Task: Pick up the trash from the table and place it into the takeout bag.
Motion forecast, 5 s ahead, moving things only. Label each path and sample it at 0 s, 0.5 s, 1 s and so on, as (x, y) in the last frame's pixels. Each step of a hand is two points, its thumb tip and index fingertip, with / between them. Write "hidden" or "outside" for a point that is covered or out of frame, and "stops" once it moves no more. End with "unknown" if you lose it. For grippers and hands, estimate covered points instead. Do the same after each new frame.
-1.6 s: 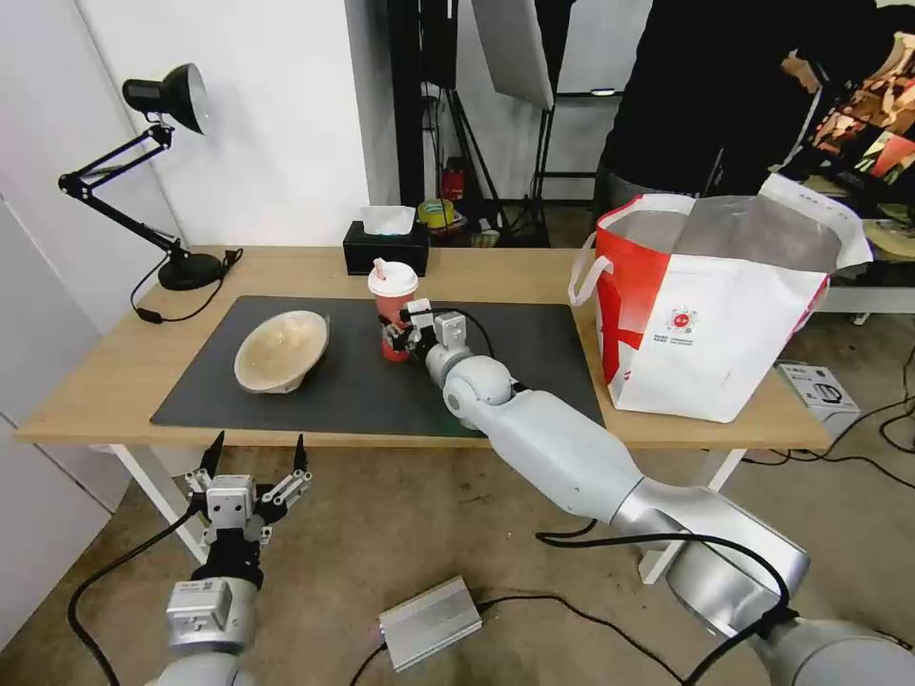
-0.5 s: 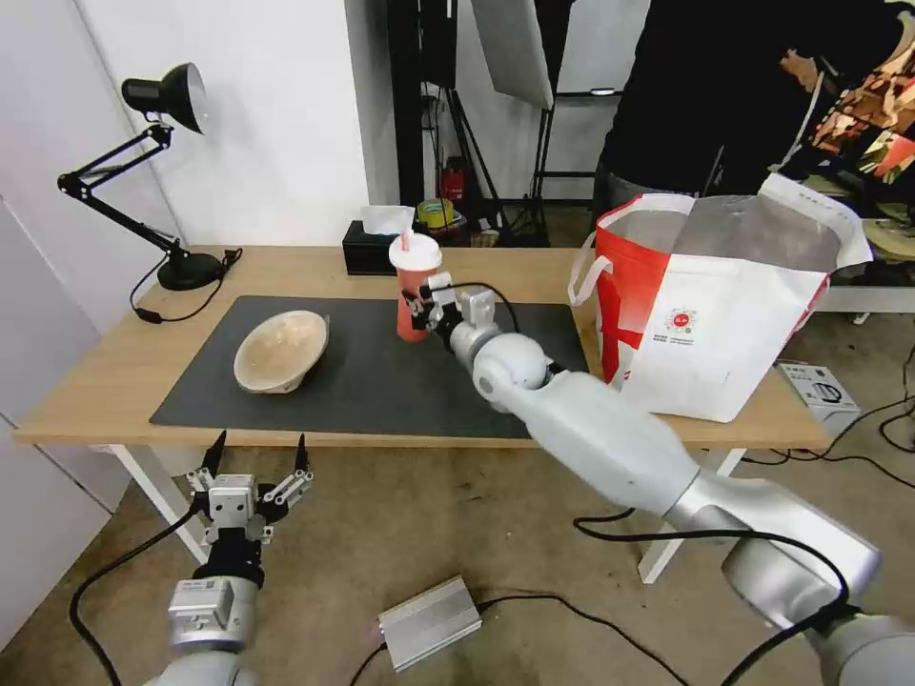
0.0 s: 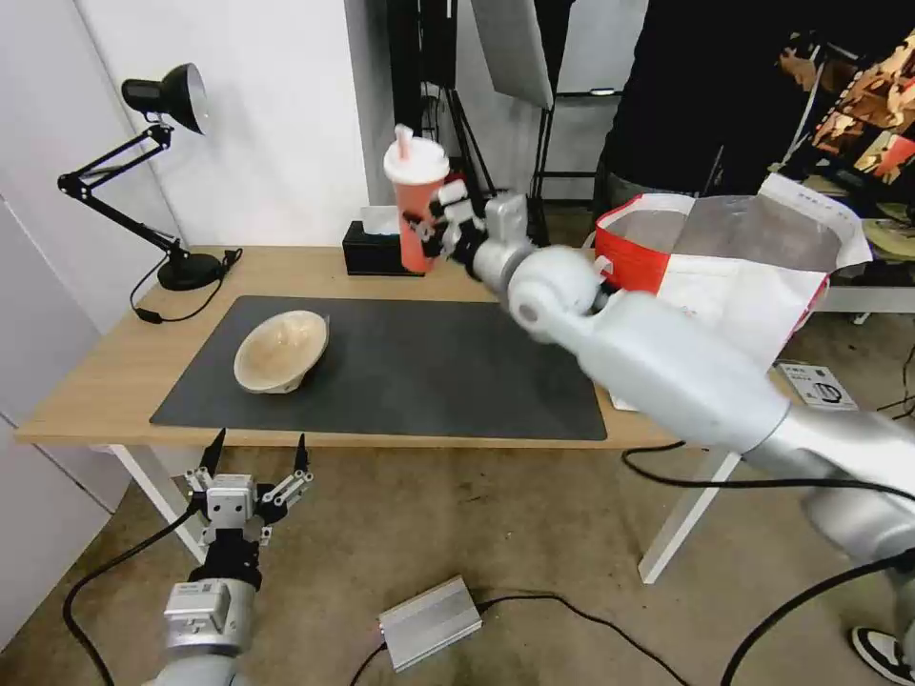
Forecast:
red drink cup with white lid and straw: (417, 200) (475, 153) (533, 107) (592, 91) (653, 122) (703, 156) (706, 196) (696, 226) (689, 236) hidden hidden
robot's right gripper: (416, 217) (457, 146) (513, 104) (611, 127) (681, 146) (708, 179) (710, 211) (700, 241) (696, 250) (701, 240) (713, 222)

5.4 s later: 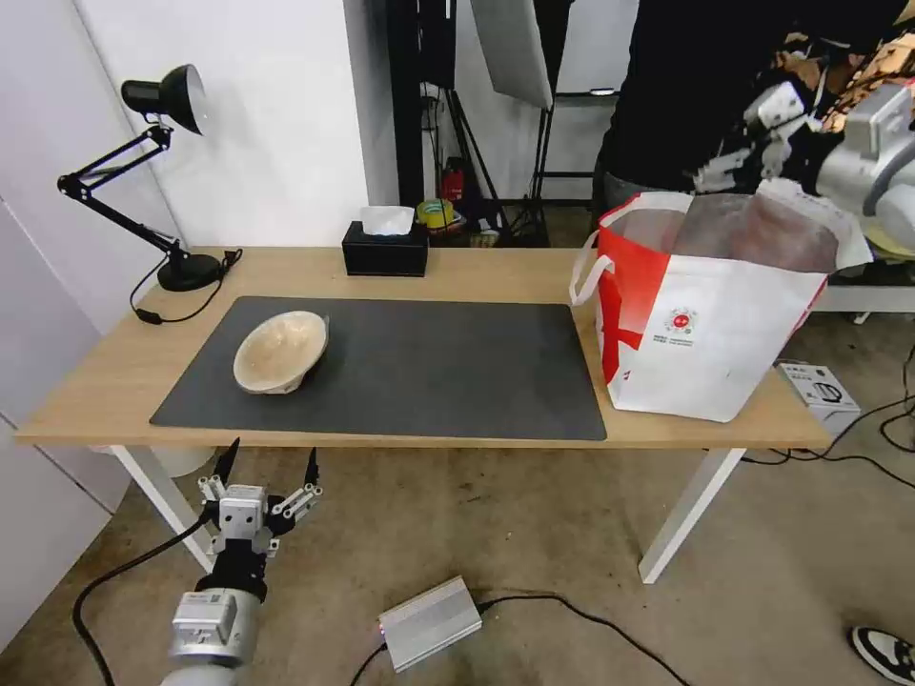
human hand on the right: outside outside outside outside outside (890, 27)/(904, 45) (877, 48)/(890, 65) (872, 55)/(884, 73) stops
robot's left gripper: (272, 460) (270, 460) (269, 463) (258, 468) (261, 468) (261, 468) (262, 470) (262, 471) (261, 470) (259, 467) (248, 447)
robot's right gripper: (714, 134) (694, 66) (717, 110) (733, 192) (717, 290) (682, 389) (666, 439) (647, 462) (650, 468) stops

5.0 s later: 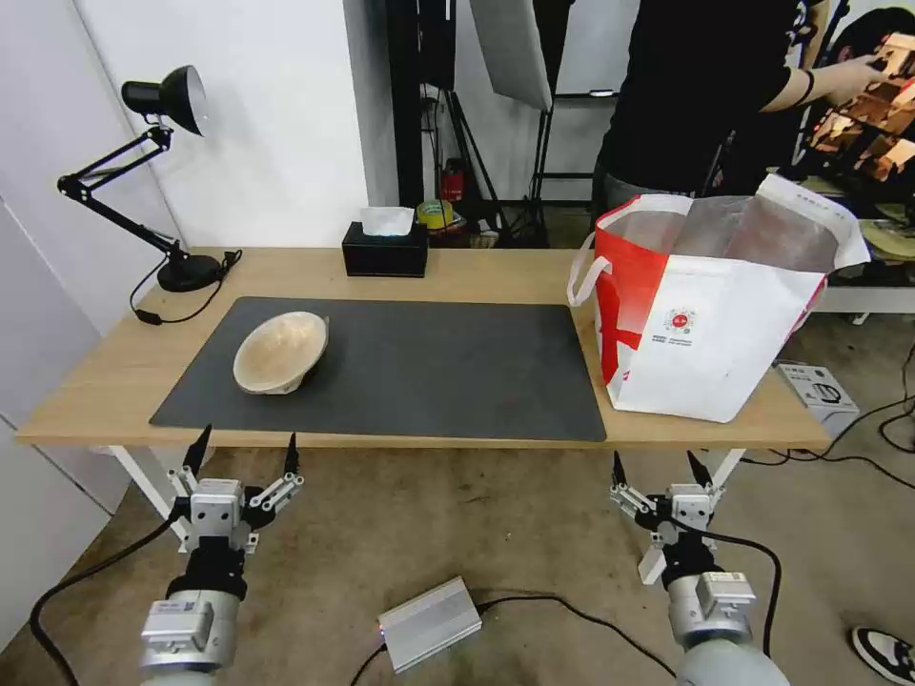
robot's left gripper: (248, 447) (250, 415) (271, 407) (266, 400) (261, 389) (258, 387) (253, 383) (260, 379) (266, 379) stops
robot's right gripper: (657, 465) (647, 458) (639, 455) (638, 453) (637, 454) (636, 453) (635, 453) (634, 454) stops

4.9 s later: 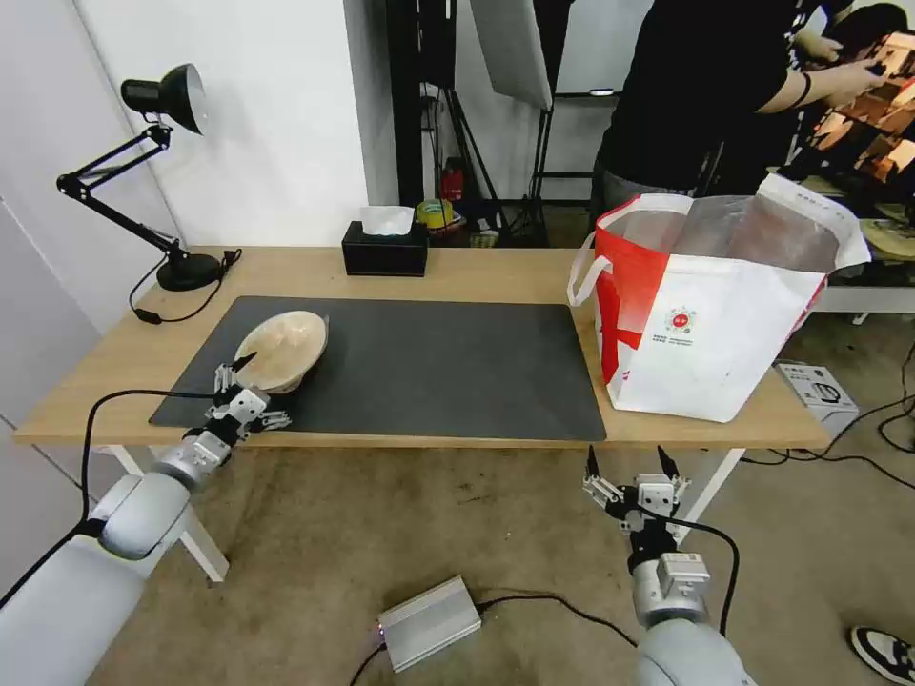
beige disposable bowl: (280, 352) (276, 350) (266, 348) (255, 343) (258, 334) (268, 307) (297, 255) (353, 206) (448, 178) (540, 156) (582, 148)
robot's left gripper: (269, 380) (268, 373) (264, 381) (258, 386) (259, 375) (268, 353) (289, 303) (347, 249) (437, 221) (527, 201) (564, 195)
robot's right gripper: (629, 459) (627, 461) (625, 459) (623, 458) (623, 455) (620, 453) (616, 446) (611, 445) (612, 446) (619, 452) (619, 461)

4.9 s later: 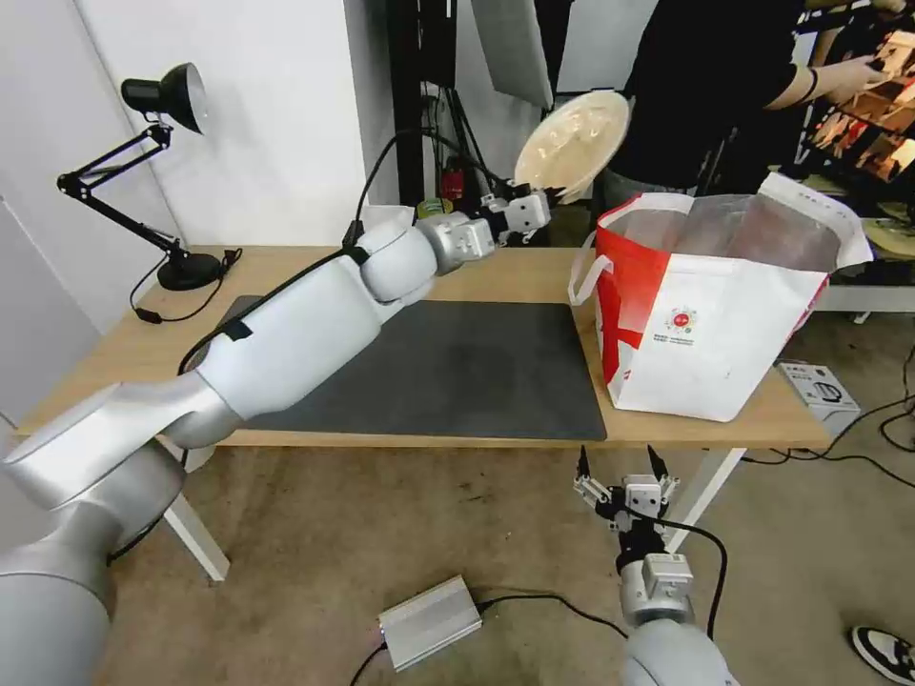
beige disposable bowl: (573, 149) (619, 143) (668, 139) (713, 139) (708, 171) (692, 193) (701, 201) (687, 220) (687, 232) (678, 253) hidden
robot's left gripper: (555, 195) (596, 196) (637, 193) (681, 193) (675, 220) (660, 237) (669, 244) (678, 243) (678, 239) (695, 234) (718, 217)

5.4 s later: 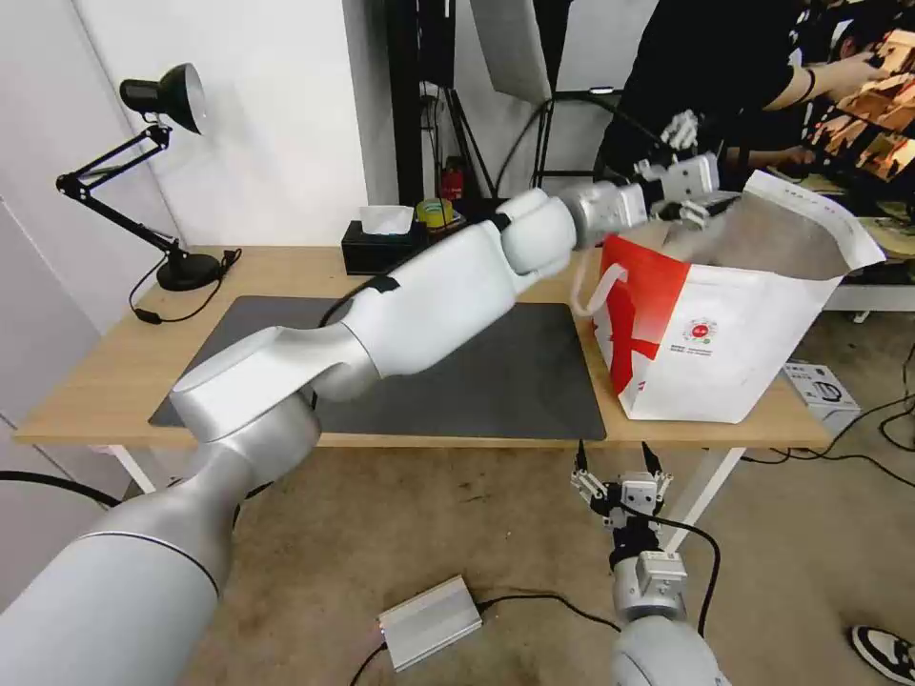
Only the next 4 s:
robot's left gripper: (714, 158) (594, 62) (433, 71) (288, 202) (248, 343) (248, 400) (253, 422) (255, 454) (254, 483)
robot's right gripper: (616, 455) (616, 450) (623, 447) (624, 443) (627, 439) (627, 441) (629, 450) (635, 469) (636, 477)

